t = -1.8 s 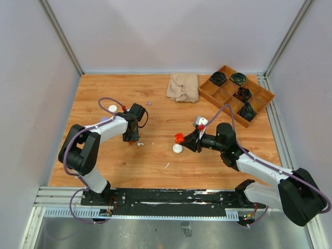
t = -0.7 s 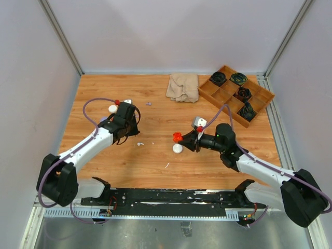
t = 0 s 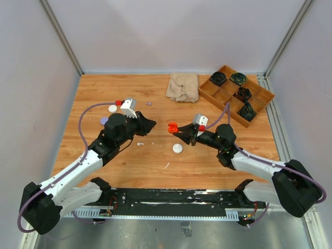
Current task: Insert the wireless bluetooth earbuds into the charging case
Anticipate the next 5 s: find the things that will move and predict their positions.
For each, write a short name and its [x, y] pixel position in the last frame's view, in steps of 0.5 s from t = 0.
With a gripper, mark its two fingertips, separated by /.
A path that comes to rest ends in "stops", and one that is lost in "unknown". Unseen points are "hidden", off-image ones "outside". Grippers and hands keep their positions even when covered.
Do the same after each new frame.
robot's left gripper: [154, 122]/[156, 122] [163, 119]/[164, 120] [167, 120]/[169, 120] [169, 119]/[170, 120] [168, 118]/[169, 118] [168, 118]/[169, 119] [168, 119]/[170, 119] [168, 120]/[170, 120] [167, 121]/[170, 123] [165, 122]/[170, 126] [160, 120]/[168, 124]

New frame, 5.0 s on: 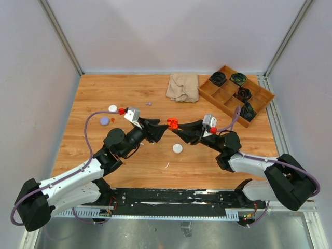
robot's left gripper: [160, 120]/[168, 124] [158, 121]/[168, 126] [162, 117]/[172, 121] [161, 120]/[171, 122] [161, 122]/[169, 124] [167, 121]/[172, 122] [169, 123]/[173, 123] [170, 124]/[174, 125] [170, 126]/[173, 126] [170, 124]/[171, 124] [167, 119]/[168, 119]

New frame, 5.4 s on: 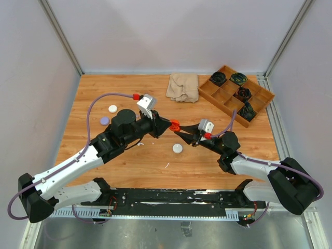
orange charging case: [175, 126] [174, 126] [174, 127] [174, 129] [175, 130] [176, 127] [179, 127] [182, 129] stops
robot's left gripper: [170, 121]/[171, 122] [171, 123]/[173, 125] [170, 126]/[172, 128] [173, 128]/[174, 129] [174, 128]/[176, 132] [171, 126]/[177, 135] [151, 114]/[165, 119] [122, 114]/[135, 110] [112, 116]/[121, 113] [109, 119]/[115, 116] [111, 118]/[115, 117]
robot's right gripper: [175, 131]/[177, 127] [174, 132]/[176, 128] [174, 132]/[176, 128] [174, 134]/[175, 130] [174, 135]/[175, 131] [175, 133]/[176, 129] [180, 131]/[182, 128] [182, 134]/[184, 131] stops

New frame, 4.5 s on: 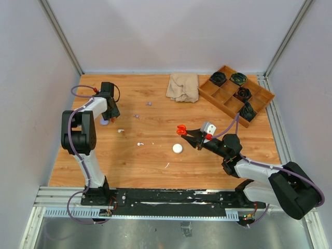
orange charging case: [182, 130] [182, 130] [182, 130] [182, 130] [182, 131] [182, 130] [183, 129] [181, 128] [180, 124] stops
orange earbud: [113, 120] [113, 120] [113, 120] [113, 120] [114, 120] hidden hidden hidden [159, 117] [166, 118] [172, 120]
robot's left gripper: [109, 119]/[115, 117] [111, 118]/[115, 117] [112, 119]/[116, 118] [112, 120]/[116, 119] [113, 121]/[116, 119] [114, 123]/[117, 122] [125, 122]/[128, 122] [140, 117]/[142, 116] [158, 117]/[160, 118] [168, 118]/[169, 120] [174, 121]/[175, 123]
robot's right gripper: [182, 135]/[184, 131] [182, 135]/[184, 131] [182, 135]/[184, 131] [182, 135]/[184, 132] [182, 135]/[184, 132] [183, 135]/[185, 131] [183, 134]/[185, 131] [182, 133]/[184, 130] [180, 130]/[182, 126] stops

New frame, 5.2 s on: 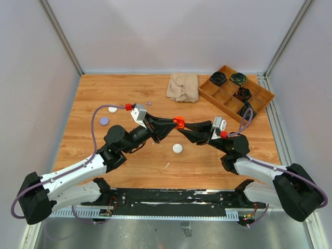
orange charging case: [179, 122] [179, 122] [179, 122] [179, 122] [179, 122] [179, 122] [178, 123] [176, 125] [173, 128] [173, 131] [172, 134]
robot's left gripper: [175, 121]/[177, 123] [175, 122]/[177, 124] [175, 123]/[178, 126] [174, 122]/[179, 128] [169, 121]/[177, 130] [166, 118]/[176, 125] [162, 118]/[172, 124] [166, 120]/[173, 127] [173, 125]/[177, 130] [171, 123]/[174, 128] [168, 124]/[172, 129]
robot's right gripper: [178, 128]/[180, 124] [178, 128]/[180, 124] [179, 128]/[180, 124] [179, 128]/[180, 124] [179, 128]/[180, 124] [179, 128]/[180, 124] [179, 128]/[180, 124] [176, 132]/[178, 127] [174, 133]/[175, 128] [173, 136]/[174, 132] [173, 138]/[174, 134]

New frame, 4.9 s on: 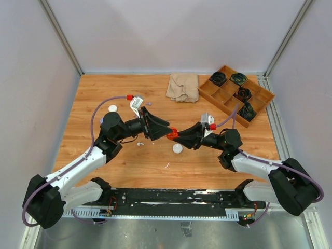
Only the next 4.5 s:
orange charging case: [172, 134] [172, 132] [179, 133] [186, 136] [190, 142] [186, 145] stops
robot's left gripper: [169, 124]/[172, 129] [171, 129]/[174, 132] [170, 129]/[171, 135] [148, 125]/[159, 126] [132, 128]/[146, 125] [128, 129]/[143, 125] [117, 127]/[133, 121] [97, 121]/[111, 113] [97, 119]/[110, 115] [99, 122]/[109, 119]
robot's right gripper: [173, 138]/[174, 134] [173, 136]/[173, 132] [173, 140]/[174, 136] [190, 138]/[192, 136] [189, 143]/[192, 142] [184, 146]/[190, 145] [189, 144]/[202, 140] [194, 139]/[208, 134] stops

